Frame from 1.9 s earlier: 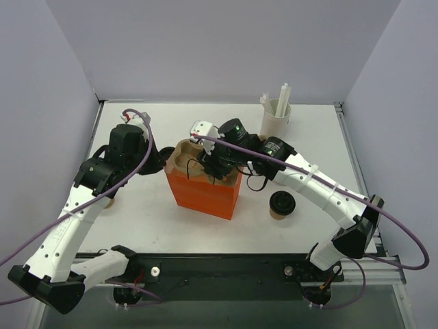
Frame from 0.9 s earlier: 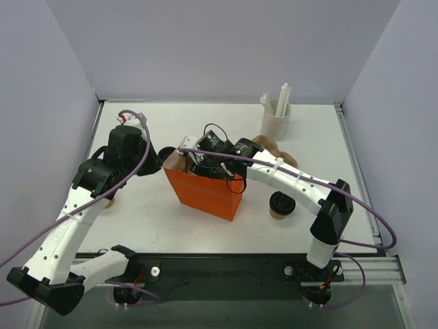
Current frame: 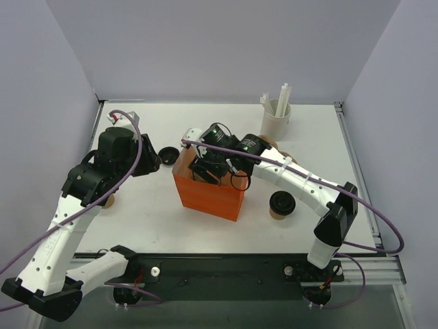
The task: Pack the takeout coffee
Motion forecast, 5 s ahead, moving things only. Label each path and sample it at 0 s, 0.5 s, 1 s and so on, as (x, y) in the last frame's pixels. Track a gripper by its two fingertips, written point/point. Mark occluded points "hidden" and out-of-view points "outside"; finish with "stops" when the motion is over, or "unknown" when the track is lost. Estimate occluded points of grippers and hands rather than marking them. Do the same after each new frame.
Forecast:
robot's left gripper: (149, 162)/(160, 160) (166, 149)/(177, 149) (179, 152)/(182, 152) (179, 153)/(179, 153) (177, 160)/(177, 160) (177, 162)/(177, 162) (168, 165)/(178, 164) (174, 167)/(184, 168) (179, 157)/(179, 157) (157, 165)/(172, 167) (160, 155)/(175, 157)
robot's right gripper: (208, 178)/(218, 163) (209, 161)/(222, 150) (229, 149)/(245, 145) (248, 155)/(266, 155) (239, 170)/(254, 170) (250, 176)/(250, 176) (246, 175)/(252, 175) (242, 170)/(252, 169) (247, 154)/(247, 154) (245, 162)/(245, 162) (247, 150)/(247, 150)

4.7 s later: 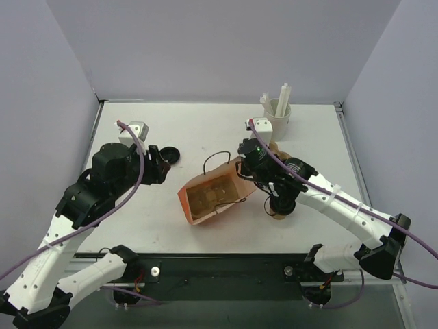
orange paper bag: (215, 192) (219, 188) (222, 185) (221, 181) (218, 176) (216, 174) (218, 174) (218, 176) (218, 178) (219, 188) (219, 188)
brown pulp cup carrier: (212, 197) (216, 191) (220, 186) (217, 183) (211, 181) (211, 178) (213, 178) (213, 178) (215, 179) (215, 185) (216, 184)
robot's left gripper: (155, 164)/(170, 165) (164, 167)/(177, 168) (186, 193)/(198, 195) (195, 184)/(195, 184) (197, 161)/(197, 161) (188, 166)/(188, 166) (186, 173)/(186, 173) (187, 164)/(187, 164) (184, 174)/(191, 176) (179, 185)/(189, 186) (177, 191)/(187, 191)
robot's right gripper: (245, 159)/(245, 159) (255, 154)/(255, 154) (259, 155)/(259, 155) (262, 159)/(262, 159) (258, 161)/(258, 161) (254, 159)/(254, 159) (249, 159)/(249, 159) (249, 161)/(249, 161) (248, 157)/(248, 157) (251, 165)/(251, 165) (253, 166)/(253, 166)

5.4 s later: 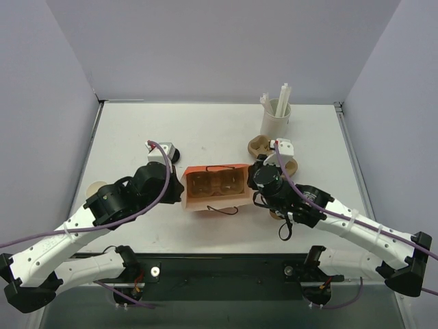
orange paper bag: (218, 186) (215, 184) (218, 178) (218, 181) (218, 182) (218, 182) (217, 181) (218, 179) (219, 176) (220, 178) (221, 180)
brown coffee cup with black lid: (281, 206) (281, 206) (281, 206) (281, 206) (281, 205) (280, 205) (280, 205) (285, 197) (281, 164) (249, 169) hidden
robot's left gripper: (182, 187)/(182, 187) (178, 178)/(178, 178) (186, 181)/(186, 181) (185, 182)/(185, 182) (185, 183)/(185, 183) (184, 184)/(184, 184) (184, 184)/(184, 184) (185, 183)/(185, 183) (189, 181)/(189, 181) (191, 179)/(191, 179) (191, 178)/(191, 178)
robot's right gripper: (251, 168)/(252, 168) (259, 170)/(278, 170) (290, 181)/(306, 186) (279, 193)/(300, 200) (274, 196)/(295, 204) (271, 198)/(293, 205) (273, 198)/(292, 203) (277, 195)/(296, 197) (283, 160)/(303, 155) (256, 170)/(269, 153) (232, 199)/(238, 177)

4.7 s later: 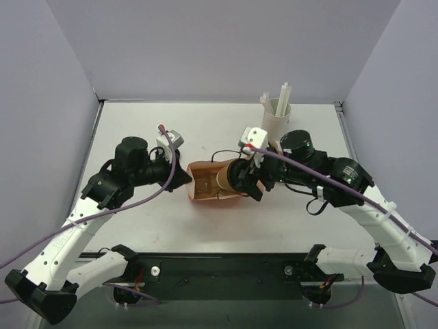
robot's left gripper: (191, 178)/(191, 178) (192, 177)/(192, 177) (190, 182)/(190, 182) (190, 184)/(190, 184) (189, 181)/(189, 181) (174, 180)/(182, 184) (182, 186)/(189, 188) (186, 184)/(186, 184) (189, 189)/(189, 189) stops
robot's right gripper: (237, 185)/(247, 165) (227, 206)/(231, 184) (228, 202)/(230, 181) (226, 197)/(227, 177) (228, 198)/(226, 179) (225, 197)/(225, 178) (223, 195)/(225, 176) (225, 191)/(224, 172) (230, 190)/(229, 172) (230, 183)/(227, 165) (228, 184)/(224, 165)

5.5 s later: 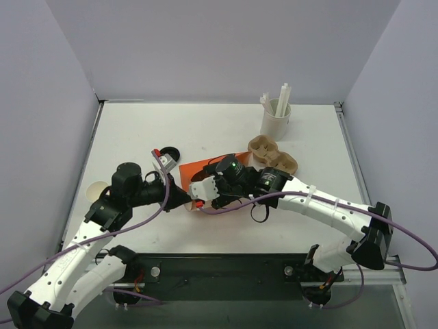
robot's left gripper: (192, 198)/(192, 198) (193, 200)/(193, 200) (192, 197)/(192, 197) (185, 188)/(185, 188) (188, 192)/(188, 192) (191, 193)/(191, 193) (192, 195)/(192, 195) (194, 197)/(194, 197) stops
robot's right gripper: (224, 185)/(220, 167) (223, 181)/(218, 163) (225, 182)/(219, 165) (216, 200)/(210, 182) (226, 194)/(222, 175) (232, 190)/(228, 172) (234, 189)/(230, 170) (230, 188)/(226, 170) (227, 184)/(224, 167) stops

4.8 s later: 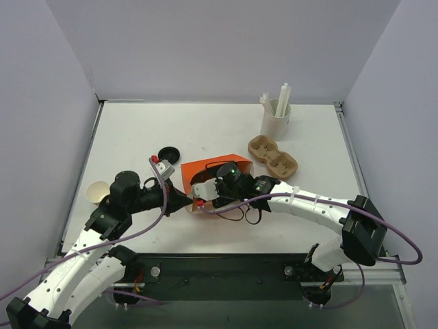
orange paper bag: (217, 183) (216, 183) (216, 183) (215, 182) (214, 182) (213, 182) (212, 182) stops
robot's right gripper: (226, 186)/(223, 169) (226, 183)/(225, 166) (227, 184)/(226, 167) (227, 183)/(226, 165) (224, 188)/(224, 170) (224, 185)/(224, 167) (222, 187)/(222, 169) (217, 189)/(218, 170) (213, 189)/(213, 171) (209, 185)/(210, 167) (221, 183)/(222, 165)

